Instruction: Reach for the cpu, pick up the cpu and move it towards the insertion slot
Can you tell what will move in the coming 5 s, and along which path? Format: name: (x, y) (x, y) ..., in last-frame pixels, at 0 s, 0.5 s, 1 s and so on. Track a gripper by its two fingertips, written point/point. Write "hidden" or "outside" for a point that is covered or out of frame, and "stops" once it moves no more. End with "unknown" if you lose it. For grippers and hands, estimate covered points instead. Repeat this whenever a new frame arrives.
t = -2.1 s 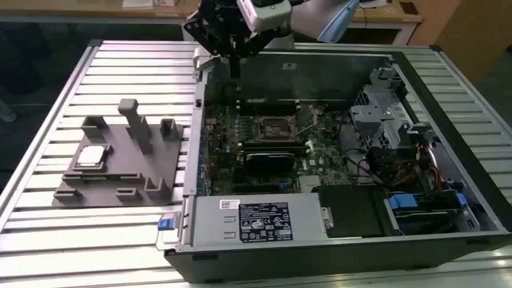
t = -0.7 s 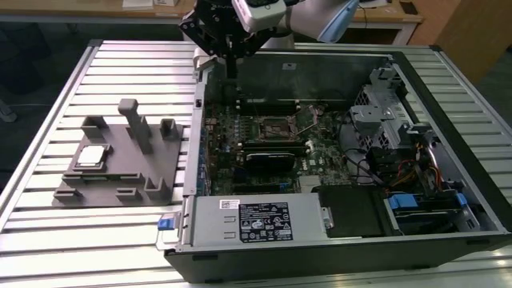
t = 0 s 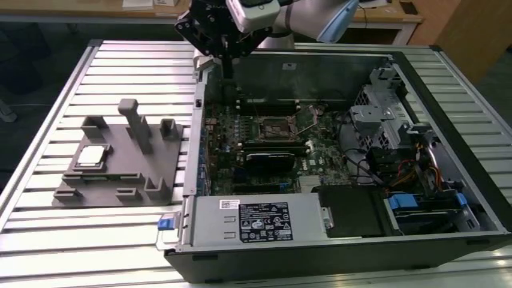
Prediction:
gripper: (226, 78)/(231, 78) (224, 78)/(229, 78) (222, 79)/(227, 78) (220, 79)/(225, 78) (217, 79)/(222, 78) (214, 79)/(220, 78) (212, 79)/(217, 78) (209, 79)/(214, 78) (205, 79)/(211, 78) (202, 79)/(208, 78) (199, 79)/(204, 78)

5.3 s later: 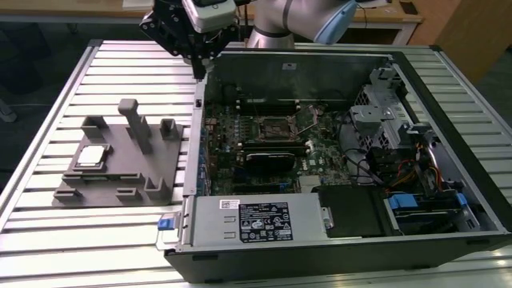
gripper: (197, 79)/(202, 78) (194, 79)/(200, 78) (191, 79)/(197, 78) (188, 79)/(194, 79) (186, 81)/(191, 80) (183, 82)/(189, 81) (182, 83)/(187, 82) (180, 84)/(186, 83) (178, 85)/(183, 84) (174, 86)/(180, 85) (170, 87)/(176, 87)

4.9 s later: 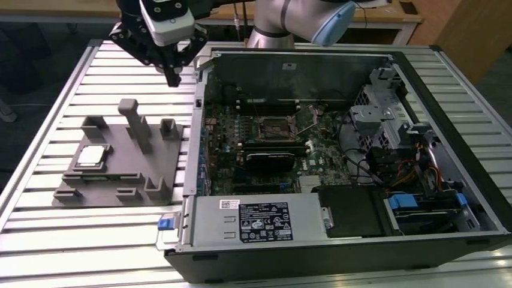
gripper: (171, 87)/(177, 86) (166, 88)/(171, 87) (161, 88)/(166, 87) (157, 89)/(162, 88) (152, 90)/(158, 89) (147, 91)/(153, 90) (145, 92)/(150, 91) (142, 94)/(147, 93) (138, 95)/(144, 94) (134, 95)/(139, 95) (130, 97)/(135, 96)

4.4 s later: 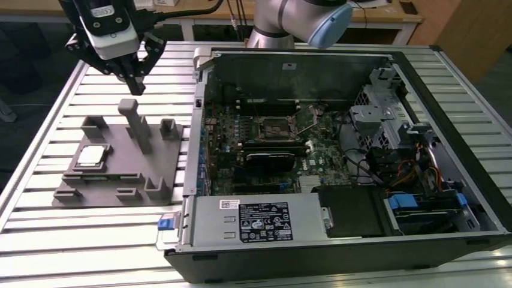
gripper: (134, 95)/(140, 94) (130, 97)/(136, 96) (126, 98)/(132, 97) (122, 99)/(128, 98) (119, 100)/(124, 99) (115, 101)/(121, 100) (112, 101)/(117, 101) (108, 102)/(114, 102) (104, 103)/(110, 102) (101, 105)/(107, 104) (100, 107)/(106, 106)

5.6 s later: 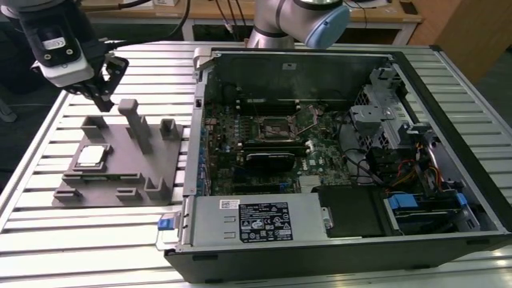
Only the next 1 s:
gripper: (103, 112)/(109, 111) (100, 116)/(105, 115) (96, 119)/(102, 118)

